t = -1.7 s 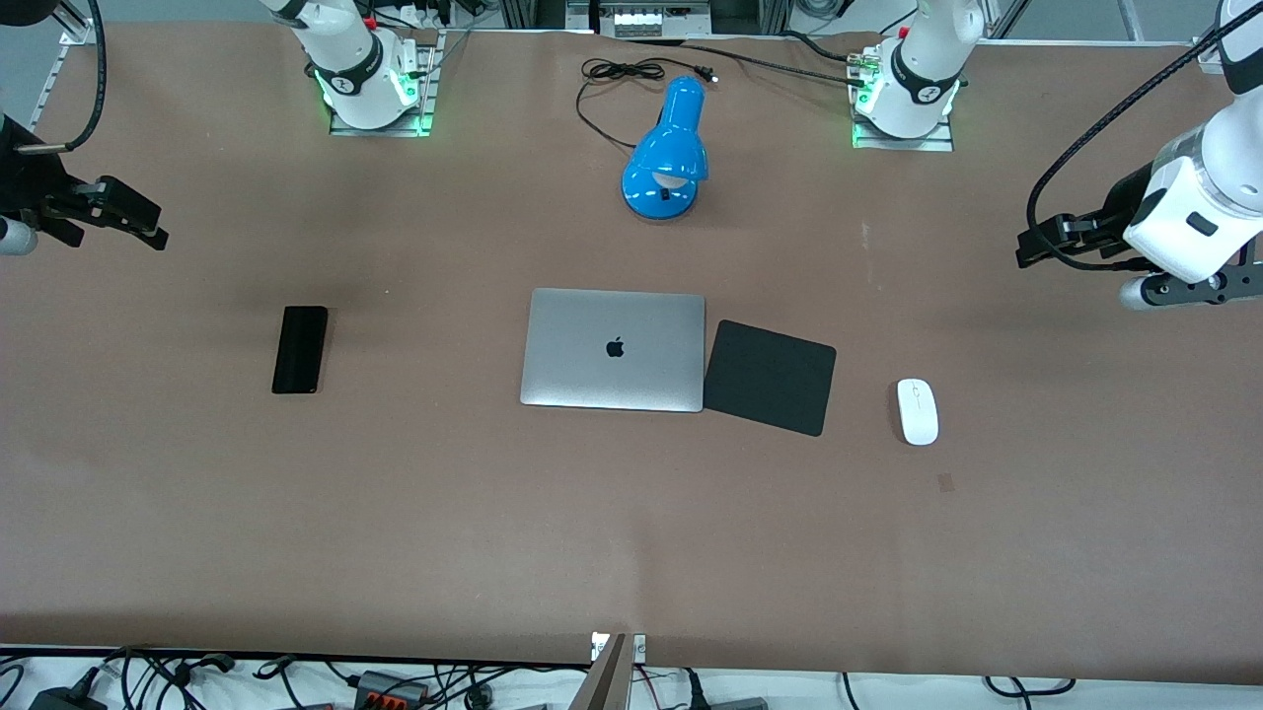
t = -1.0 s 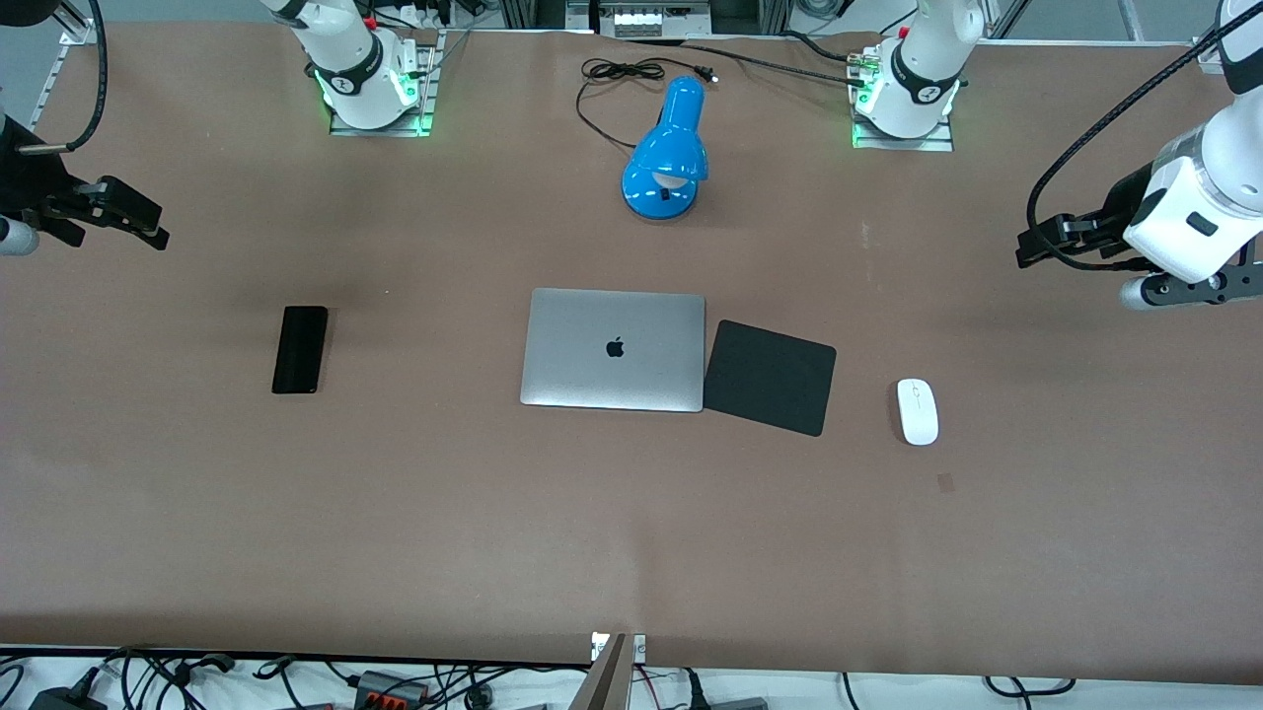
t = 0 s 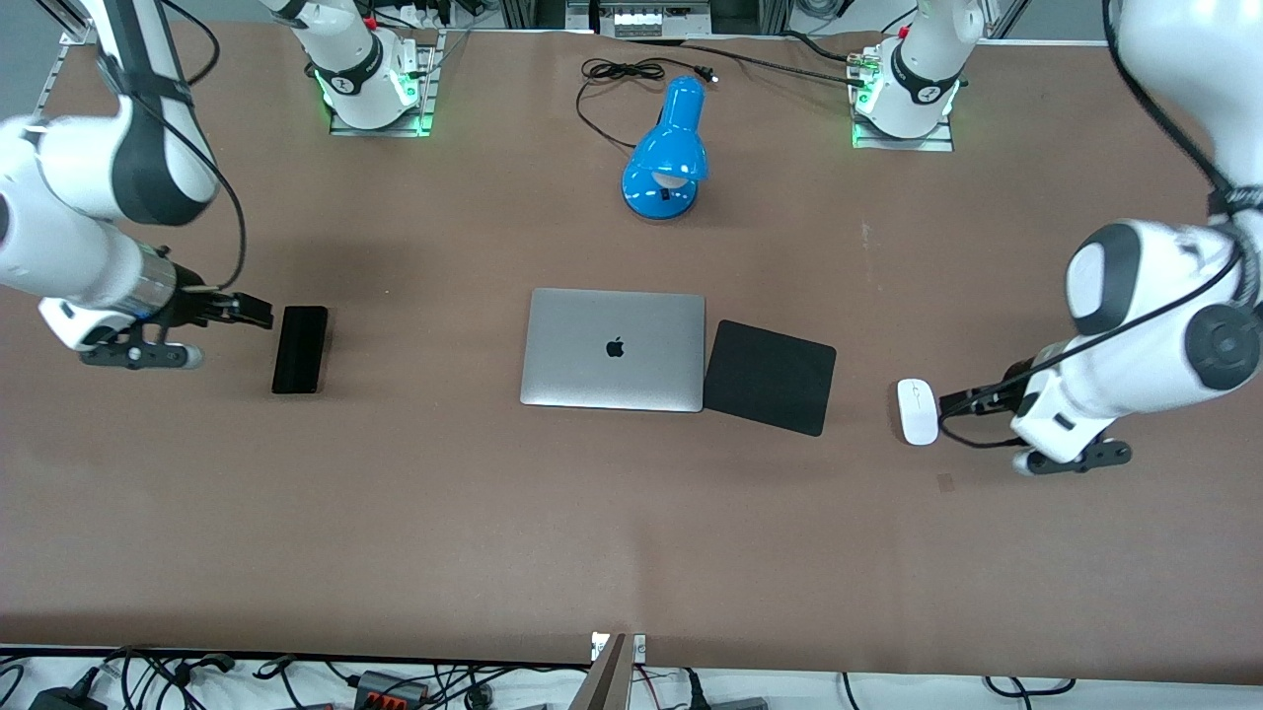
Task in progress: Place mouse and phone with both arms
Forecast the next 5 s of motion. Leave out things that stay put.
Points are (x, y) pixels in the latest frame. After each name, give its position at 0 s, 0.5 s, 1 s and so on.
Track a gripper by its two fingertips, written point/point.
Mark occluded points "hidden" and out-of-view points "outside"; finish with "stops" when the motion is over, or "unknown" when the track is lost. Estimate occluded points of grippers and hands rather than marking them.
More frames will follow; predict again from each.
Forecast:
black phone: (300, 349) (300, 349) (300, 349) (300, 349) (300, 349) (300, 349) (300, 349) (300, 349) (300, 351) (327, 348) (368, 345)
white computer mouse: (918, 410) (918, 410) (918, 410) (918, 410) (918, 410) (918, 410) (908, 410) (833, 387) (784, 371) (775, 369) (774, 369)
robot's left gripper: (944, 409)/(1002, 402) (921, 433)/(977, 428) (902, 437)/(955, 433) (895, 427)/(948, 424) (892, 421)/(942, 419) (895, 418)/(933, 417) (887, 418)/(920, 418) (806, 393)/(841, 398) (761, 375)/(794, 382) (752, 370)/(784, 377) (752, 370)/(784, 377)
robot's right gripper: (210, 320)/(269, 322) (247, 340)/(299, 344) (267, 339)/(316, 343) (275, 335)/(323, 338) (279, 338)/(326, 341) (280, 338)/(328, 340) (280, 339)/(328, 340) (283, 340)/(324, 341) (284, 342)/(324, 342) (276, 340)/(321, 338) (355, 339)/(400, 335)

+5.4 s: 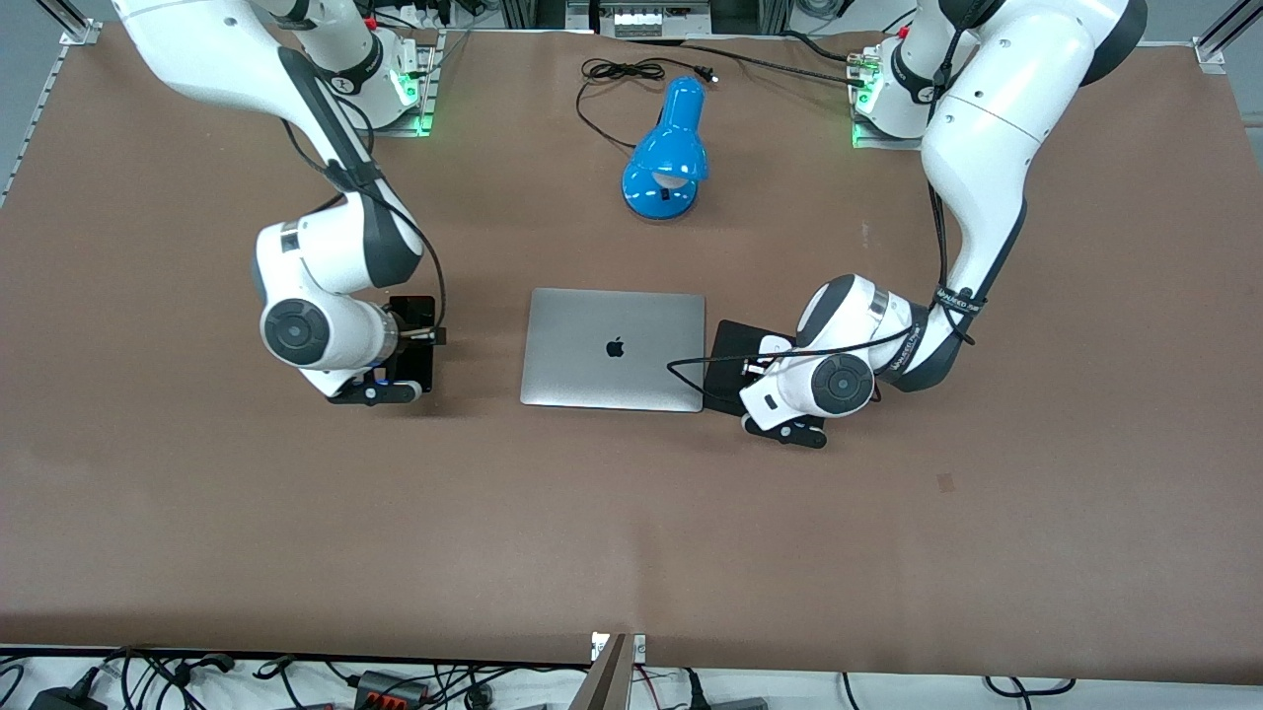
black phone: (410, 343) (442, 345) (456, 345) (472, 344) (482, 345) stops
robot's left gripper: (752, 370)/(784, 377) (751, 370)/(788, 379) (780, 375)/(833, 384) (942, 328)/(1013, 326) (1049, 269)/(1126, 256) (1019, 275)/(1097, 265) (1010, 264)/(1087, 255) (994, 270)/(1066, 256) (994, 270)/(1067, 259) (985, 263)/(1059, 254) (974, 261)/(1049, 252)
robot's right gripper: (392, 335)/(435, 335) (425, 336)/(467, 338) (439, 334)/(480, 338) (450, 333)/(492, 338) (462, 333)/(503, 338) (465, 334)/(506, 338) (462, 336)/(511, 345) (395, 340)/(456, 349) (248, 351)/(322, 359) (63, 350)/(145, 359) (30, 329)/(117, 333)

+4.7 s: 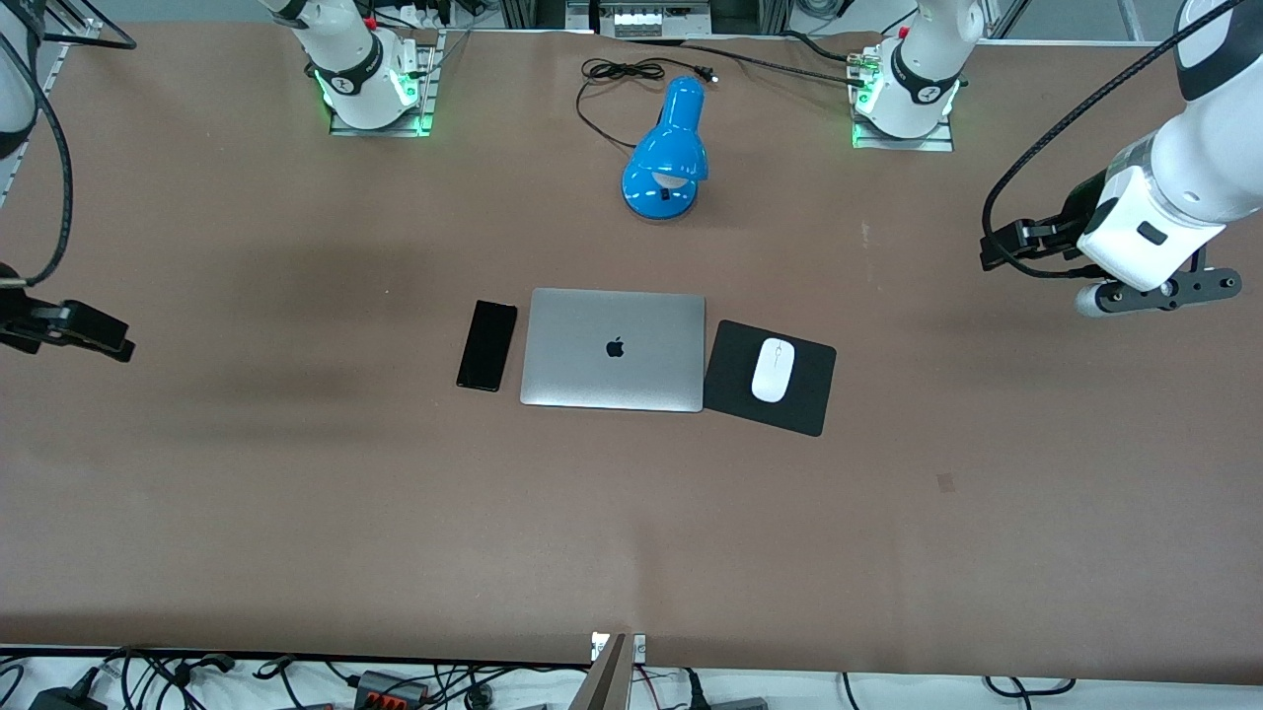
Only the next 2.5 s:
robot's right gripper: (38, 346)/(122, 353) (40, 314)/(126, 317) (74, 273)/(154, 276) (77, 268)/(156, 271) stops

